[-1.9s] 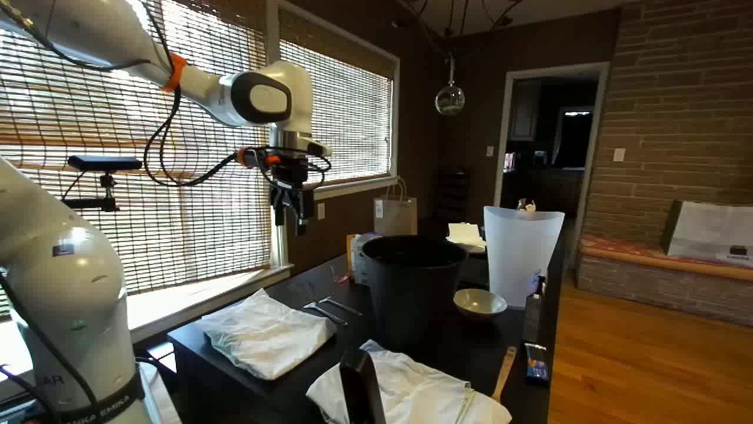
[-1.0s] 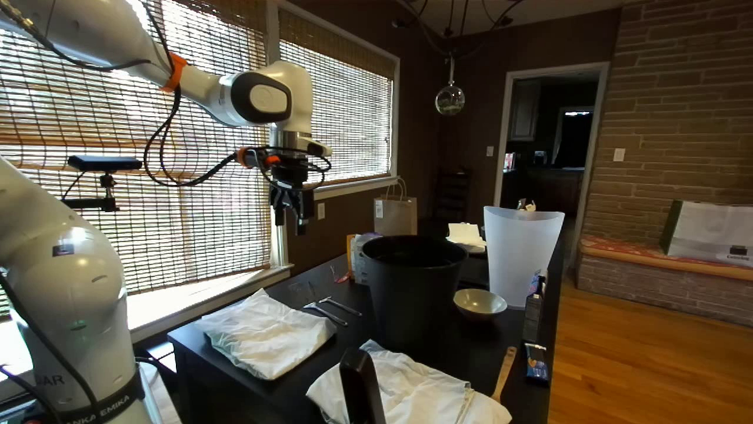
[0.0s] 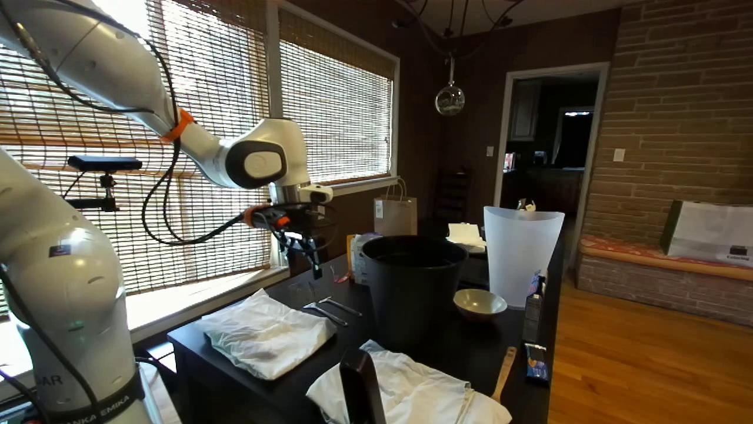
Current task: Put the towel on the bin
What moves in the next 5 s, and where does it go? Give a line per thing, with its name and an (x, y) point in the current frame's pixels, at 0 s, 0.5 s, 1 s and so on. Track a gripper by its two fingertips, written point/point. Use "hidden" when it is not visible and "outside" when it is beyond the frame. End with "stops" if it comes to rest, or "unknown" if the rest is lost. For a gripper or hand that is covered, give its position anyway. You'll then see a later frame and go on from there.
cream cloth towel: (405, 392) (405, 392) (405, 392) (405, 392) (405, 392) (405, 392) (406, 392) (412, 393) (424, 392) (436, 385) (448, 369)
gripper: (319, 277)/(296, 269) (329, 286)/(305, 279) (331, 317)/(308, 311) (334, 348)/(311, 344) (333, 360)/(311, 356) (340, 370)/(319, 366) (343, 380)/(333, 379) (355, 375)/(353, 375) (384, 352)/(383, 352) (416, 324)/(415, 324) (441, 287)/(440, 287)

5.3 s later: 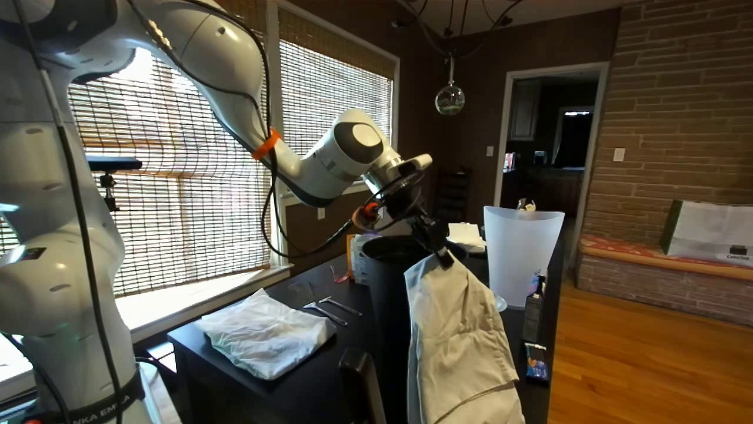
cream cloth towel: (459, 351) (450, 305) (447, 282) (444, 274) (440, 279) (439, 285) (442, 294) (445, 303) stops
gripper: (451, 264)/(450, 264) (450, 228)/(449, 228) (444, 194)/(444, 195) (426, 195)/(425, 195) (414, 207)/(413, 207) (410, 217)/(409, 218) (410, 221)/(401, 222) (411, 217)/(395, 218) (424, 197)/(411, 201) (423, 193)/(414, 201) (416, 203)/(408, 207)

